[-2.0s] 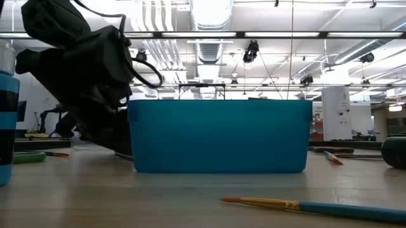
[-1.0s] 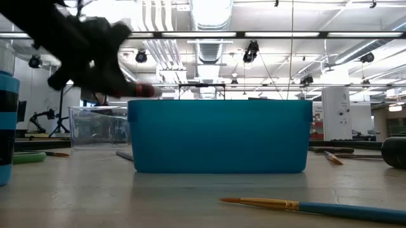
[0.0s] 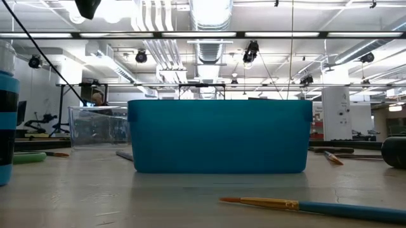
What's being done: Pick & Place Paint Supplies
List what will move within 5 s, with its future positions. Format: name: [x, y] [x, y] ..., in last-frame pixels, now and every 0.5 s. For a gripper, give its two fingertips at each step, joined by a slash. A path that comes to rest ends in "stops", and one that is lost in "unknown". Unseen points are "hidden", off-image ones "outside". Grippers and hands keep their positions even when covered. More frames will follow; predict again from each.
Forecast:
robot's left gripper: outside outside outside outside outside outside outside outside outside outside [100, 37]/[85, 4]

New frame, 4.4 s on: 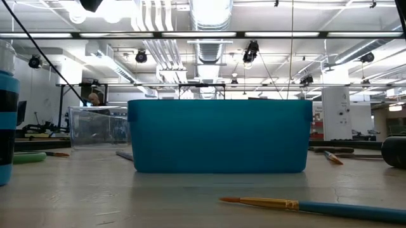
red paint bottle: hidden hidden hidden [222, 14] [234, 52] [229, 89] [223, 107] [219, 113] [219, 115] hidden hidden
robot's left gripper: outside [101, 40]/[89, 7] [100, 24]/outside [100, 20]/outside [97, 11]/outside stops
robot's right gripper: outside outside outside outside [238, 39]/[241, 45] [228, 80]/[232, 84] [221, 95]/[225, 98] [218, 98]/[221, 100] [219, 104]/[222, 106] [219, 110]/[222, 112] [217, 112]/[220, 113]

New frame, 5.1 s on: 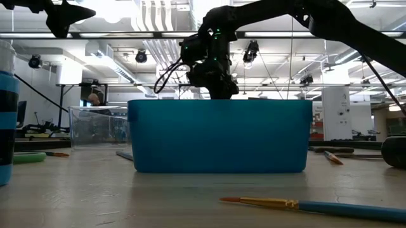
robot's left gripper: [97, 11]/outside [97, 13]/outside [97, 13]/outside [97, 15]/outside [95, 14]/outside [90, 5]/outside outside outside [40, 43]/outside [36, 64]/outside [34, 70]/outside
robot's right gripper: [217, 112]/[220, 113] [218, 115]/[221, 116] [219, 116]/[221, 118] [212, 111]/[217, 115] [204, 72]/[211, 80] [206, 8]/[212, 23] outside outside outside stops

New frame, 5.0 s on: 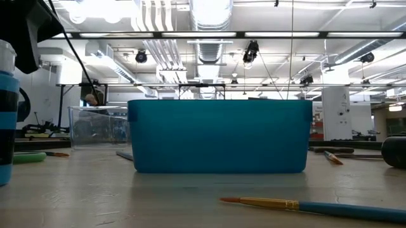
blue paint bottle: [4, 114] [4, 114] [4, 114] [54, 72] [112, 51] [162, 63] [178, 80] [195, 97] hidden hidden hidden
robot's left gripper: [34, 70]/outside [34, 85]/outside [17, 80]/outside [25, 56]/outside [135, 27]/[133, 21] [167, 58]/[167, 55] [198, 71]/[200, 68] [203, 81]/[206, 79] [199, 94]/[202, 93] [198, 100]/[202, 99] [197, 104]/[201, 102]

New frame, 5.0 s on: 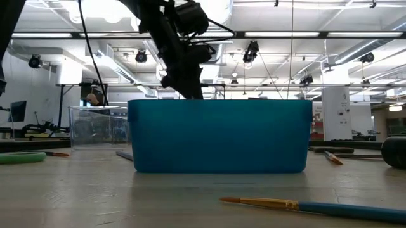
robot's left gripper: [197, 104]/[201, 102] [197, 108]/[201, 106] [197, 108]/[201, 107] [194, 114]/[198, 113] [193, 115]/[200, 113] [192, 115]/[201, 112] [194, 92]/[202, 86] [177, 13]/outside outside [141, 3]/outside [141, 3]/outside
robot's right gripper: outside outside outside outside outside outside outside outside outside [360, 19]/[384, 30] outside

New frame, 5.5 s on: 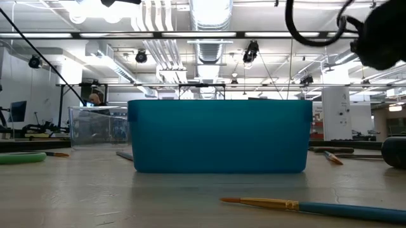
black paint bottle: [398, 153] [396, 153] [397, 153] [399, 153] [399, 153] [383, 128] [354, 27] hidden hidden hidden hidden
robot's left gripper: [141, 3]/outside [143, 5]/outside [144, 7]/outside [144, 7]/outside [144, 7]/outside [144, 7]/outside outside outside outside outside outside
robot's right gripper: outside outside [405, 156]/outside [381, 161]/outside [384, 162]/outside [357, 148]/[372, 153] outside/[290, 12] outside outside outside outside

